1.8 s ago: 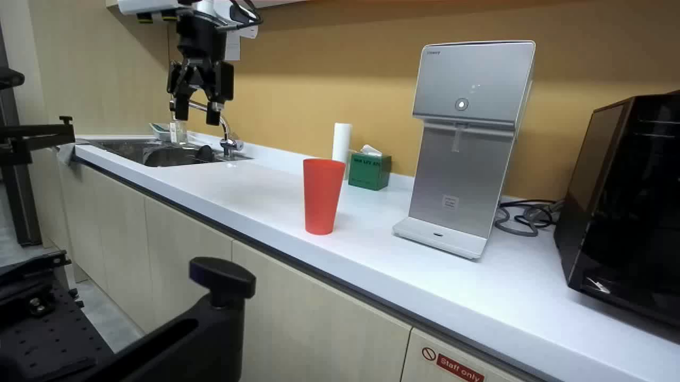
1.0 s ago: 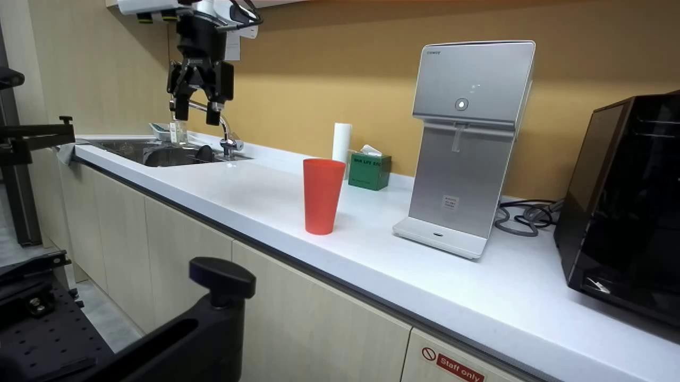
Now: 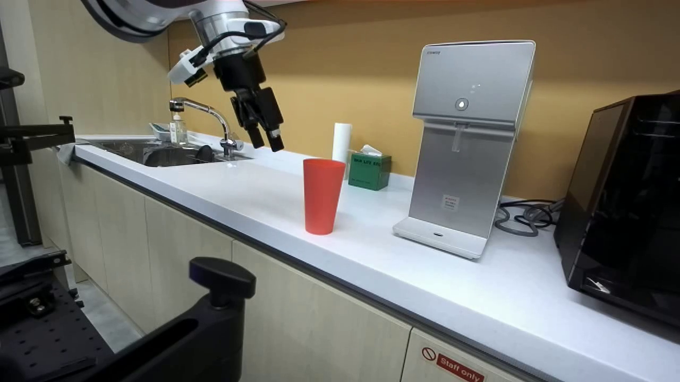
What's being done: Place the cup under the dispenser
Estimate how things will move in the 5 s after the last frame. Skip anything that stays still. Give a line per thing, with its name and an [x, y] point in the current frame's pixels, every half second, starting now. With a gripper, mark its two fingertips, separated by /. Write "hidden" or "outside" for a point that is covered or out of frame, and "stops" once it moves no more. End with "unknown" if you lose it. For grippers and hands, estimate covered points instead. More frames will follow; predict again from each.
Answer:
gripper: [279, 149]/[260, 147] [282, 154]/[264, 152] [316, 155]/[300, 147] [328, 162]/[311, 151] [317, 155]/[300, 148] [285, 126]/[272, 129] [290, 129]/[276, 131] [297, 149]/[285, 146] [299, 169]/[288, 162] [312, 167]/[297, 159] [321, 182]/[304, 171]

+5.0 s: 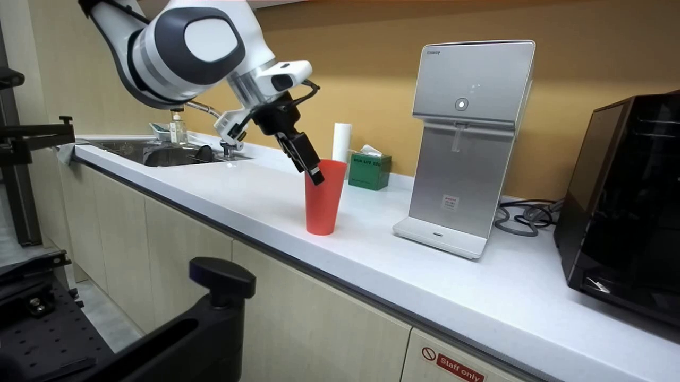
red plastic cup: [324, 196] [330, 197] [333, 197] [336, 196] [341, 195] [359, 176] [366, 163] [369, 173] [382, 184] [394, 189] [403, 188]
gripper: [321, 182]/[304, 171] [330, 187]/[311, 175] [331, 193]/[308, 182] [341, 192]/[318, 181] [351, 187]/[330, 179] [369, 167]/[350, 161] [376, 144]/[357, 139] [370, 165]/[352, 158] [387, 174]/[369, 165] [406, 180]/[387, 171] [420, 175]/[400, 168]

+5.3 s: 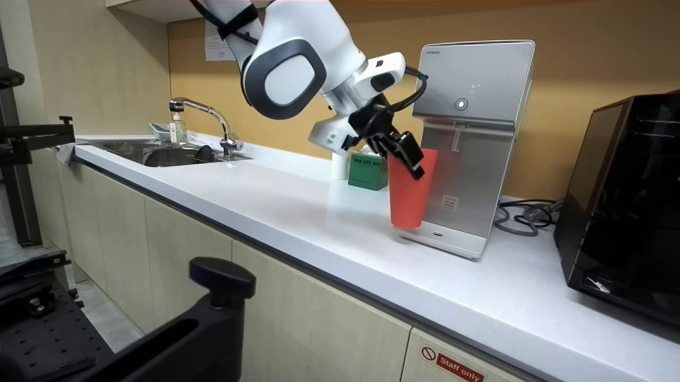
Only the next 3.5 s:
red plastic cup: [410, 187] [410, 189] [418, 190] [437, 197] [442, 199] [440, 199] stops
gripper: [420, 176]/[399, 169] [418, 176]/[396, 170] [428, 180]/[406, 172] [449, 189]/[426, 180] [455, 190]/[431, 180] [457, 188]/[425, 176] [446, 185]/[413, 175] [418, 182]/[385, 173]

